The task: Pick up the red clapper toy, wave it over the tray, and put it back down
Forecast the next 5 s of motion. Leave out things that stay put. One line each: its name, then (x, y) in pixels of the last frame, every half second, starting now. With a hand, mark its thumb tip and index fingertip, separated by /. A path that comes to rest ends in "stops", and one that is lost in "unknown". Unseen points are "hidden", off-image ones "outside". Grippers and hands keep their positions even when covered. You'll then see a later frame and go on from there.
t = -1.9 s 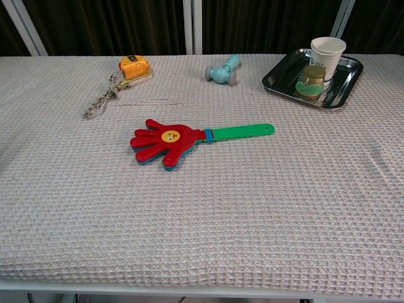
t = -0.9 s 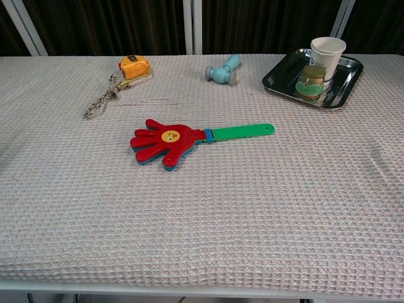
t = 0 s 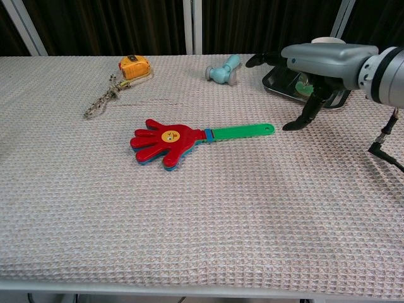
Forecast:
red hand-shaped clapper toy: (194, 138) (194, 138) (194, 138) (194, 138) (194, 138) (197, 137) (206, 128) (215, 114) (220, 97) (234, 37) (249, 21)
right robot hand: (283, 128)/(246, 65) (234, 143)/(204, 89) (208, 145)/(189, 107) (205, 148)/(188, 119) (200, 146)/(189, 128) (202, 144)/(196, 128) (210, 134)/(206, 119) (219, 119)/(215, 105) (224, 102)/(222, 86) (236, 52)/(241, 34) (249, 36)/(255, 18)

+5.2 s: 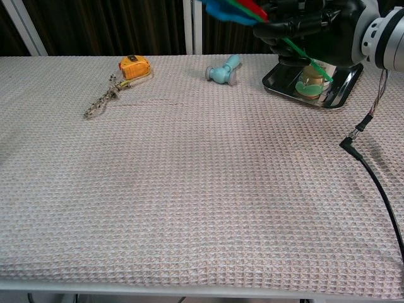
red hand-shaped clapper toy: (256, 15) (278, 66) (308, 23) (349, 0) (332, 3) (307, 20) (331, 22) (339, 1) (303, 3) (295, 46) (239, 75)
right robot hand: (254, 30)/(261, 11) (285, 68)/(275, 49) (283, 47)/(278, 27) outside outside (309, 28)/(310, 8) (319, 43)/(314, 20) outside (296, 13)/(303, 0) (300, 53)/(299, 33) (245, 83)/(245, 66)

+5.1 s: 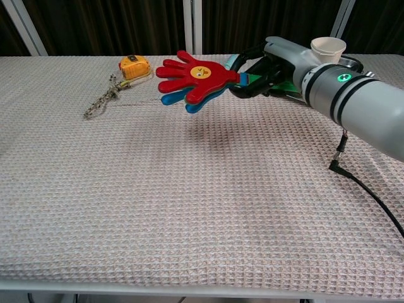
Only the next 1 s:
red hand-shaped clapper toy: (225, 80) (199, 103) (206, 143)
right robot hand: (230, 88)/(231, 72) (204, 116)/(208, 97) (231, 105)/(222, 38)

